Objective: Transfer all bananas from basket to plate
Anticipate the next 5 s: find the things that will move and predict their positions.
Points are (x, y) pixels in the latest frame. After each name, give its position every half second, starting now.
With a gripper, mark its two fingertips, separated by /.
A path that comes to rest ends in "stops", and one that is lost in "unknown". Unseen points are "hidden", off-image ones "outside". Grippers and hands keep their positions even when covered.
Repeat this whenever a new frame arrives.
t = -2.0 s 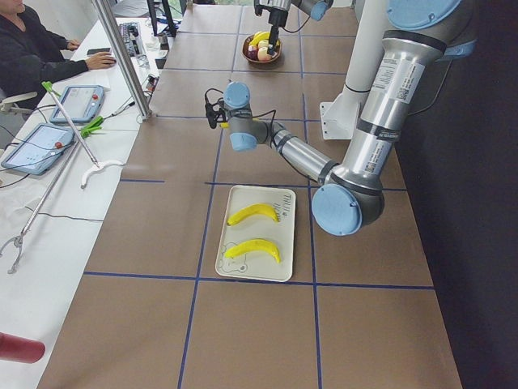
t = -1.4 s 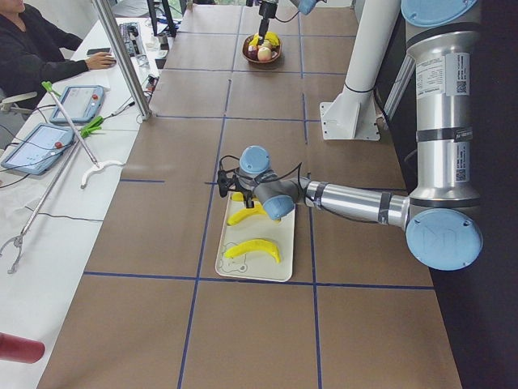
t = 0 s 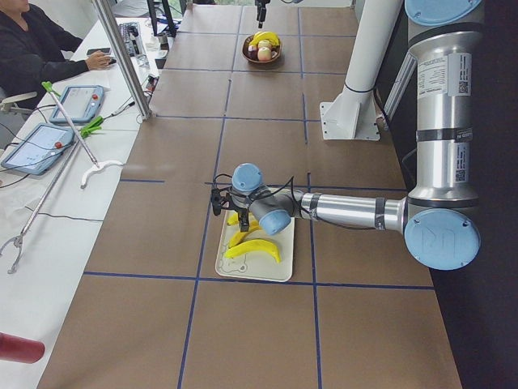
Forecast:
bright yellow banana: (265, 37) (265, 37) (265, 37) (265, 37) (265, 37) (265, 37) (260, 25) (245, 29) (232, 39) (243, 67) (249, 76)
robot's left gripper: (243, 227)/(240, 204) (239, 223)/(237, 200) (236, 220)/(234, 198) (234, 218)/(232, 196) (234, 217)/(232, 195) (233, 217)/(232, 195) (233, 217)/(231, 195) (230, 210)/(228, 188) (220, 175)/(213, 154) (227, 133)/(217, 114) (236, 105)/(224, 88)
robot's right gripper: (258, 27)/(256, 20) (267, 26)/(267, 18) (266, 29)/(267, 23) (265, 33)/(267, 28) (267, 35)/(269, 30) (268, 37)/(269, 34) (265, 25)/(265, 23) (249, 18)/(249, 17) (237, 38)/(238, 37) (249, 69)/(249, 68) (259, 82)/(259, 81)

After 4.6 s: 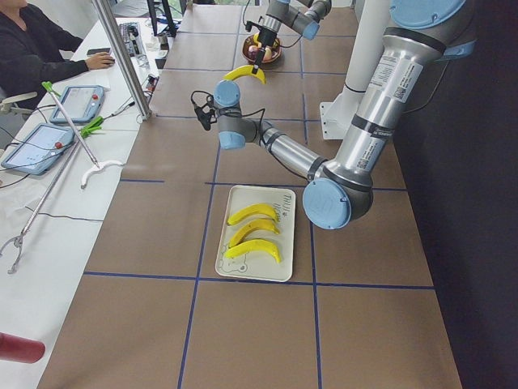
bright yellow banana: (245, 73) (250, 77) (254, 80) (256, 87) (250, 102) (244, 117) (241, 148) (241, 203) (248, 215) (250, 220) (251, 224)
robot's left gripper: (228, 125)/(217, 106) (239, 102)/(228, 84) (247, 94)/(235, 77) (248, 88)/(242, 79) (247, 88)/(243, 81) (241, 99)/(237, 92) (230, 155)/(228, 148) (238, 206)/(237, 198) (243, 217)/(242, 208) (244, 221)/(241, 202) (242, 218)/(239, 195)
robot's right gripper: (253, 74)/(252, 74) (260, 83)/(259, 82) (260, 83)/(260, 82) (261, 83)/(260, 82) (264, 78)/(262, 78) (265, 70)/(263, 70) (254, 58)/(255, 56) (245, 47)/(246, 43) (243, 43)/(244, 39) (242, 39)/(243, 34) (241, 26)/(240, 20)

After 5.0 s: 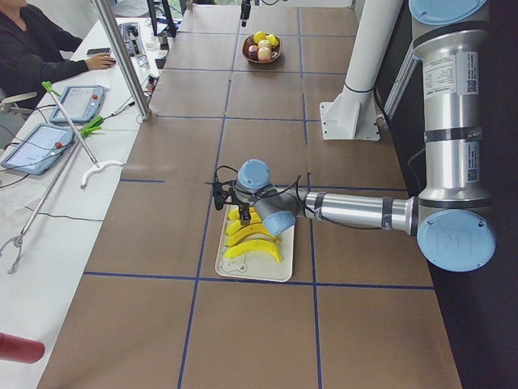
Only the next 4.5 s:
robot's left gripper: (241, 219)/(239, 195) (230, 234)/(231, 209) (227, 264)/(231, 237) (236, 276)/(240, 247) (242, 288)/(247, 258) stops
robot's right gripper: (241, 25)/(240, 18) (241, 9)/(238, 2) (248, 0)/outside outside (254, 2)/outside outside outside stops

